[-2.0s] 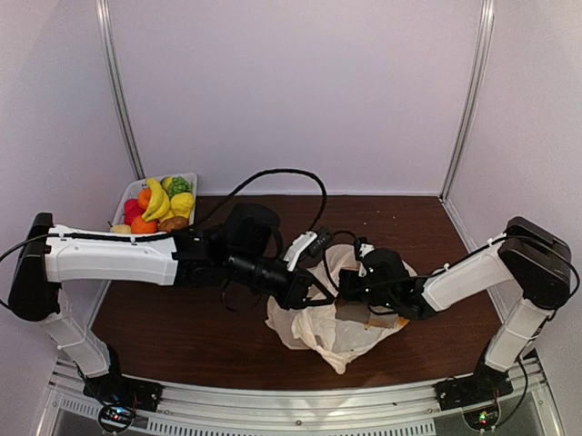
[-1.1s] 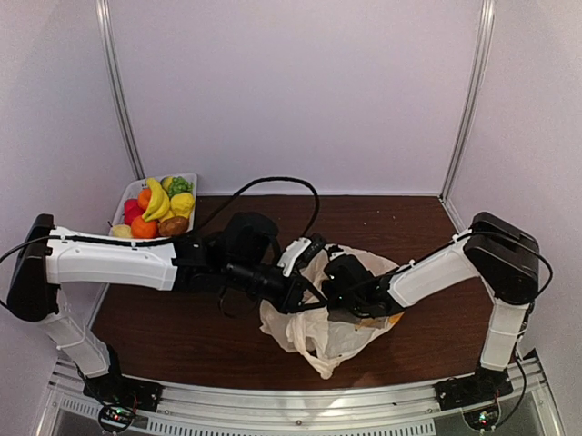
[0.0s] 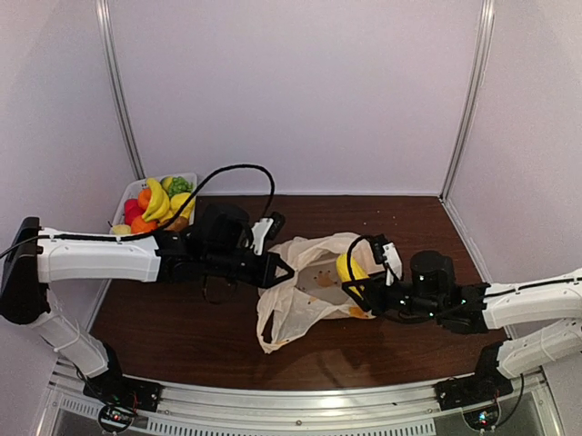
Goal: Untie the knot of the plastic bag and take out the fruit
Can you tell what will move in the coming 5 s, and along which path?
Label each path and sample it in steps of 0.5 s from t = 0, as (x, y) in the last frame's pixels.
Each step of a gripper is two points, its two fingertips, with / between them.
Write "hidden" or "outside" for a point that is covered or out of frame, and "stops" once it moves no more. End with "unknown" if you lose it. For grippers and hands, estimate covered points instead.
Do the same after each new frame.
long yellow fruit: (355, 272) (363, 254) (358, 240) (344, 243) (335, 250) (335, 251) (287, 237) (186, 213) (125, 206) (105, 202) (110, 205)
robot's left gripper: (292, 274)/(293, 274) (274, 246)/(293, 254) (307, 231)/(316, 247) (322, 236)/(330, 249) (326, 237)/(332, 246) (330, 240)/(333, 244) (290, 230)/(297, 232) (174, 204)/(186, 203) (108, 190)/(121, 187) (95, 194)/(106, 190) (100, 195)/(111, 192)
robot's right gripper: (344, 286)/(355, 281) (351, 264)/(358, 258) (346, 252)/(351, 244) (332, 257)/(336, 248) (322, 265)/(326, 254) (322, 264)/(327, 252) (337, 259)/(352, 239) (351, 257)/(374, 240) (362, 254)/(385, 239) (368, 251)/(390, 238) (369, 251)/(392, 239)

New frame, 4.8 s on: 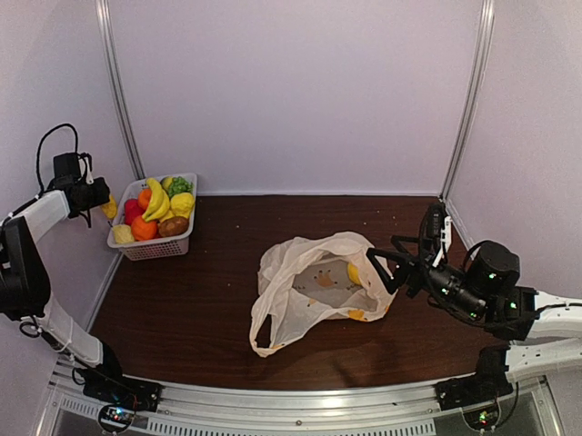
long yellow fruit: (107, 204) (114, 205) (116, 208) (117, 212) (114, 217) (114, 217) (114, 217) (114, 217) hidden hidden hidden
robot's left gripper: (97, 195)/(109, 191) (104, 197)/(115, 194) (107, 200)/(118, 196) (106, 200)/(120, 196) (104, 201)/(122, 195) (103, 200)/(124, 194) (87, 167)/(110, 159) (151, 171)/(175, 173) (250, 198)/(271, 213) (290, 243)/(308, 260) (298, 256)/(303, 260)
robot's right gripper: (369, 251)/(392, 239) (369, 251)/(392, 239) (369, 250)/(393, 239) (368, 252)/(392, 242) (369, 252)/(392, 242) (369, 252)/(392, 242) (372, 252)/(400, 246) (404, 254)/(436, 258) (381, 278)/(409, 279) (374, 286)/(391, 286) (377, 280)/(383, 280)

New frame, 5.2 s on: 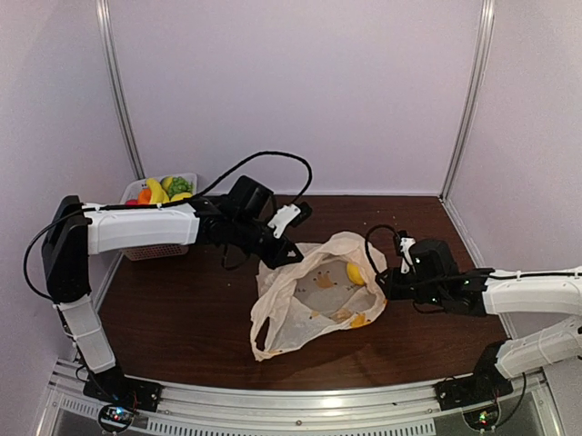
white plastic bag: (316, 292) (325, 296) (327, 303) (325, 303) (325, 302) (334, 289) (341, 278) (341, 276) (337, 276) (351, 277) (358, 292)
round yellow lemon: (358, 272) (351, 271) (352, 272) (352, 272) hidden hidden hidden hidden (353, 254) hidden (376, 281)
robot's left gripper: (301, 259)/(302, 260) (315, 275)/(315, 275) (310, 272)/(310, 272) (309, 271)/(309, 271) (310, 271)/(310, 271) (312, 274)/(312, 274) (312, 274)/(312, 275) (311, 274)/(311, 274) (305, 268)/(305, 268) (298, 265)/(298, 265) (312, 281)/(312, 282)
robot's right gripper: (377, 278)/(382, 278) (379, 260)/(385, 260) (371, 247)/(390, 245) (341, 285)/(354, 281) (331, 269)/(347, 268) (332, 257)/(355, 257) (330, 246)/(357, 247) (334, 245)/(354, 246) (341, 259)/(355, 258) (356, 245)/(370, 245) (376, 241)/(393, 244)

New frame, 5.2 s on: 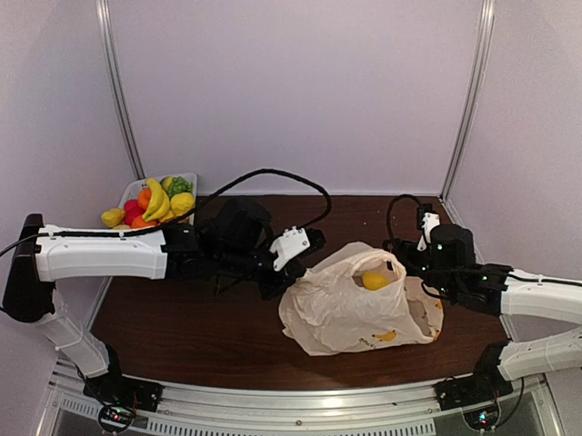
white plastic bag: (358, 302) (348, 295) (340, 296) (336, 300) (331, 303) (338, 293) (342, 284) (339, 277) (338, 275) (345, 285) (352, 296)
round yellow lemon: (376, 281) (374, 284) hidden hidden hidden hidden hidden hidden (351, 260) (366, 270) (380, 281)
robot's left gripper: (306, 275)/(306, 275) (292, 259)/(292, 259) (285, 251)/(286, 252) (290, 252)/(290, 252) (292, 254)/(292, 254) (294, 256)/(294, 257) (296, 261)/(297, 262) (298, 263)/(299, 263) (297, 261)/(297, 262) (291, 256)/(291, 256) (291, 259)/(292, 261)
robot's right gripper: (384, 243)/(405, 246) (369, 249)/(385, 245) (308, 352)/(319, 339) (328, 303)/(351, 292) (337, 288)/(360, 283) (346, 269)/(376, 268) (350, 261)/(384, 261) (347, 256)/(376, 255) (352, 256)/(364, 254) (374, 256)/(384, 254) (388, 260)/(397, 258)

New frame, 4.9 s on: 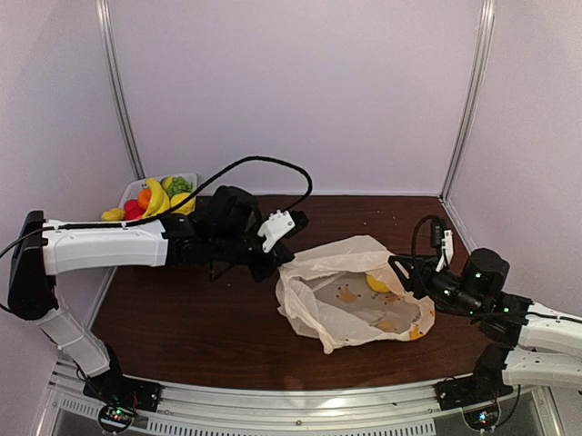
white plastic bag: (353, 294) (351, 301) (351, 301) (352, 301) (346, 292) (314, 283) (305, 285) (309, 293) (308, 301) stops
round yellow lemon: (380, 281) (380, 281) (380, 281) (379, 280) hidden hidden (339, 304) stops
robot's left gripper: (292, 258)/(292, 258) (275, 231)/(295, 255) (272, 254)/(298, 264) (294, 294)/(313, 298) (306, 296)/(307, 296) (260, 258)/(260, 258) (237, 202)/(258, 210) (322, 281)/(336, 292) (296, 325)/(305, 331) (310, 304)/(324, 312) (327, 295)/(342, 300)
robot's right gripper: (389, 259)/(397, 258) (378, 274)/(392, 268) (376, 263)/(408, 251) (376, 273)/(408, 263) (381, 269)/(385, 268) (344, 278)/(344, 278) (349, 284)/(349, 284) (355, 286)/(355, 286) (368, 304)/(368, 304) (367, 304)/(367, 304) (363, 307)/(363, 307)

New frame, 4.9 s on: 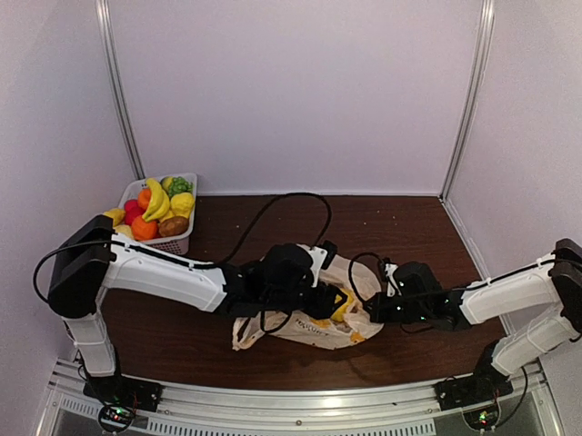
white plastic bag: (311, 302) (310, 301) (309, 300) (308, 299) (310, 300) (317, 293) (324, 282) (332, 277) (336, 276) stops
round yellow lemon: (341, 304) (341, 304) (341, 304) (342, 302) (340, 305) (334, 293) (318, 264) (244, 218) (166, 179) (127, 169) (125, 173)
robot's left gripper: (329, 291)/(345, 298) (327, 297)/(342, 301) (333, 296)/(351, 299) (331, 297)/(354, 301) (334, 299)/(352, 305) (338, 288)/(353, 296) (329, 269)/(343, 277) (235, 214)/(250, 215) (153, 175)/(169, 172) (113, 174)/(128, 168) (121, 175)/(134, 170)
robot's right gripper: (364, 306)/(364, 306) (362, 308)/(362, 308) (360, 309)/(360, 309) (357, 311)/(357, 311) (363, 306)/(363, 306) (372, 297)/(372, 297) (382, 282)/(382, 282) (383, 268)/(409, 273) (390, 260)/(421, 265) (392, 263)/(423, 267) (396, 261)/(427, 268)

